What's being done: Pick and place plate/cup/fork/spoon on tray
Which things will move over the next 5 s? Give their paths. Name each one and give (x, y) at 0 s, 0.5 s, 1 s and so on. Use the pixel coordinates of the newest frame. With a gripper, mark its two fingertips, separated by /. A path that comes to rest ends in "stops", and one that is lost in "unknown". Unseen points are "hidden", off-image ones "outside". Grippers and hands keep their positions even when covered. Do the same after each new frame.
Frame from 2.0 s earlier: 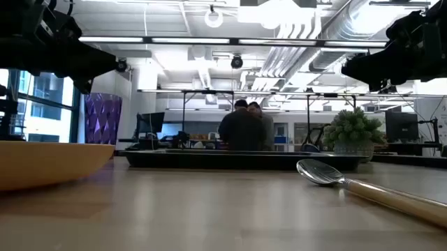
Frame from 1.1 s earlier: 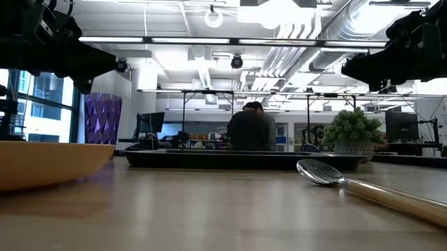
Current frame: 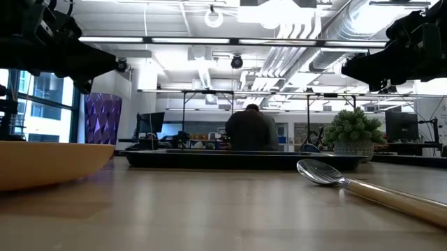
robot's left gripper: (118, 66)/(116, 61) (118, 66)/(116, 61) (118, 66)/(116, 61) (119, 66)/(116, 61) (119, 66)/(116, 61) (121, 65)/(119, 60) (122, 60)/(121, 55) (122, 45)/(121, 40) (122, 46)/(121, 40) (122, 49)/(122, 43) (122, 53)/(122, 46)
robot's right gripper: (346, 66)/(342, 70) (346, 66)/(342, 70) (346, 66)/(342, 70) (346, 66)/(342, 70) (346, 62)/(342, 70) (346, 44)/(342, 55) outside outside outside/(361, 8) (385, 8)/(398, 19) outside

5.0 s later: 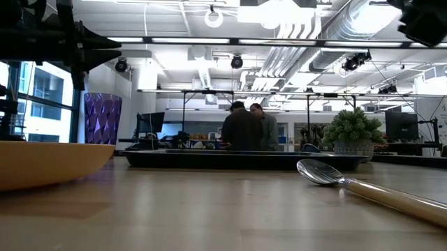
wooden-handled fork: hidden hidden hidden hidden hidden hidden hidden hidden (358, 107) (268, 82) (293, 83)
robot's right gripper: outside outside outside outside outside outside outside outside (338, 109)/(338, 109) (267, 80)/(267, 80) (284, 79)/(284, 79)

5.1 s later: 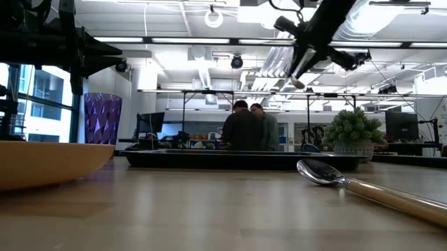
wooden-handled fork: (296, 83) (313, 114) (317, 140) (316, 151) (311, 153) hidden hidden hidden hidden hidden hidden
robot's left gripper: (122, 60)/(123, 54) (122, 60)/(123, 54) (122, 61)/(123, 55) (122, 61)/(123, 55) (122, 61)/(123, 55) (122, 61)/(123, 55) (122, 61)/(123, 55) (118, 29)/(117, 22) (108, 16)/(107, 9) (122, 25)/(122, 22) (130, 39)/(132, 37)
robot's right gripper: (289, 79)/(289, 79) (302, 113)/(302, 113) (307, 143)/(307, 143) (311, 156)/(311, 156) (310, 158)/(310, 158) (308, 158)/(313, 158) (307, 152)/(311, 152) (297, 114)/(302, 115) (292, 93)/(297, 95) (292, 90)/(296, 92) (292, 90)/(296, 91)

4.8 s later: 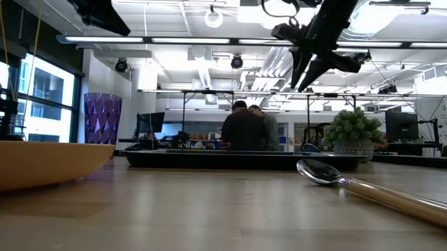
purple faceted cup: (103, 125) (103, 125) (103, 125) (103, 125) (103, 125) (103, 125) (106, 123) (108, 121) (135, 113) (163, 106) (177, 110)
robot's left gripper: (129, 35)/(130, 34) (125, 54)/(127, 52) (118, 81)/(123, 80) (113, 91)/(119, 90) (113, 102)/(120, 102) (115, 104)/(116, 104) (115, 104)/(115, 104) (118, 95)/(118, 95) (154, 56)/(154, 56) (171, 73)/(171, 73) (179, 95)/(179, 95)

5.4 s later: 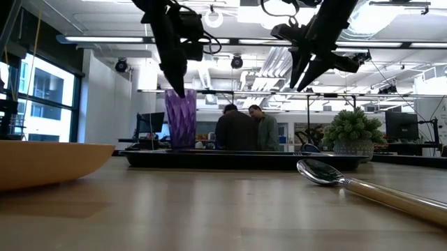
robot's left gripper: (182, 97)/(182, 97) (181, 104)/(181, 104) (180, 105)/(180, 105) (180, 105)/(180, 105) (180, 105)/(180, 105) (180, 100)/(181, 100) (178, 90)/(179, 89) (162, 63)/(163, 62) (148, 28)/(149, 25) (131, 29)/(132, 25) (108, 37)/(109, 32)
robot's right gripper: (291, 89)/(295, 91) (291, 89)/(295, 91) (291, 89)/(295, 91) (291, 89)/(295, 91) (291, 89)/(295, 91) (291, 89)/(295, 91) (291, 89)/(295, 91) (292, 87)/(296, 89) (302, 74)/(308, 77) (287, 26)/(292, 32) outside

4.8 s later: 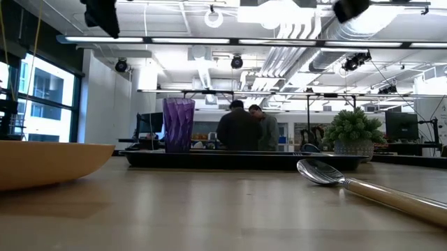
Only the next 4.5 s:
wooden-handled spoon: (376, 192) (376, 192) (376, 192) (376, 192) (376, 192) (376, 192) (376, 192) (376, 192) (374, 192) (367, 178)
robot's left gripper: (116, 38)/(117, 34) (101, 30)/(103, 24) stops
robot's right gripper: outside outside outside outside (339, 53)/(349, 57) (349, 102)/(380, 109) (347, 166)/(383, 169) (345, 200)/(381, 199) (356, 207)/(369, 207) (358, 192)/(360, 193)

